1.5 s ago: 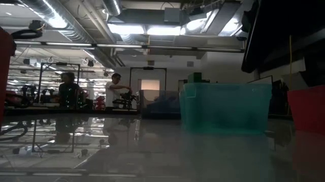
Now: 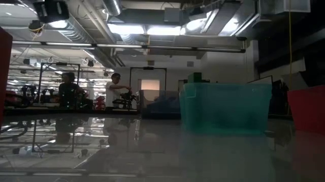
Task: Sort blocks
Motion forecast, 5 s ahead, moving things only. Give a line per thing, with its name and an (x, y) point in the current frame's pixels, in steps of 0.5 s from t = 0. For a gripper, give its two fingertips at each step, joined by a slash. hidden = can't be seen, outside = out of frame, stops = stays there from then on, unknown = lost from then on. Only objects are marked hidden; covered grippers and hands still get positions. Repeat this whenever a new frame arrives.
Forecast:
robot's left gripper: outside outside outside outside outside outside outside outside outside outside (26, 42)/outside
robot's right gripper: outside outside outside outside outside outside outside outside outside outside (205, 34)/(206, 37)

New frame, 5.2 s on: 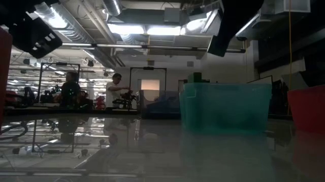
red block: (3, 76) (3, 76) (3, 76) (3, 76) hidden hidden hidden hidden hidden hidden (311, 23)
green block: (219, 44) (221, 46) (228, 101) (230, 115) stops
robot's left gripper: (24, 46)/outside (18, 75)/outside (25, 80)/outside (11, 110)/outside outside (40, 22)/(32, 16) outside outside outside (74, 39)/(47, 15) outside
robot's right gripper: (216, 39)/(216, 42) (217, 41)/(217, 45) (217, 41)/(218, 47) (212, 38)/(214, 46) outside/(175, 20) outside outside outside outside outside outside

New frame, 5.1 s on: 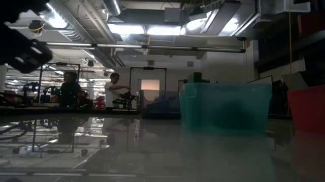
robot's right gripper: outside outside outside outside/(295, 10) outside/(274, 0) outside outside outside outside outside outside

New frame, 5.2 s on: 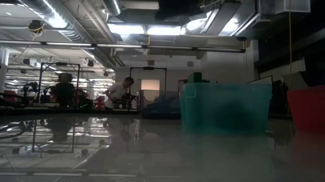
blue plastic bin: (161, 105) (161, 105) (161, 105) (161, 105) (161, 105) (159, 104) (154, 103) stops
robot's left gripper: outside (48, 41)/(30, 27) outside outside outside outside outside outside (26, 33)/(5, 12) outside outside
robot's right gripper: (153, 14)/(154, 15) (163, 73)/(165, 72) (164, 88)/(170, 86) (160, 87)/(166, 88) (159, 87)/(166, 89) (153, 84)/(159, 86) (146, 75)/(151, 74) (119, 18)/(125, 25) outside outside outside

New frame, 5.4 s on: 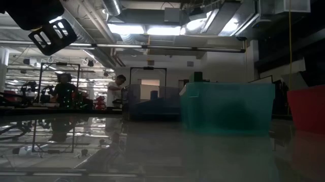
red block: hidden hidden hidden (242, 8) (301, 43) (323, 80) hidden hidden hidden hidden hidden
robot's left gripper: outside outside outside (61, 6)/outside (64, 13)/(56, 6) (68, 14)/(61, 8) (67, 21)/(60, 16) (71, 23)/(66, 19) (76, 48)/(73, 45) (78, 50)/(76, 48) (81, 54)/(81, 53)
robot's right gripper: outside outside outside outside (320, 15)/(316, 17) outside outside outside outside (224, 19)/(222, 26) (254, 25)/(250, 33)

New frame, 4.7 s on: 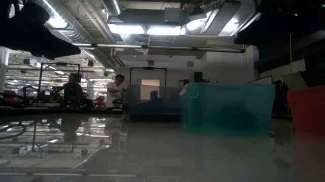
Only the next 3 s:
robot's left gripper: (79, 51)/(77, 49) (82, 56)/(82, 55) stops
robot's right gripper: (236, 29)/(233, 36) (259, 26)/(255, 35) (257, 51)/(256, 55) (254, 42)/(254, 46) (249, 46)/(247, 51) (248, 55)/(247, 59) (251, 52)/(248, 57)

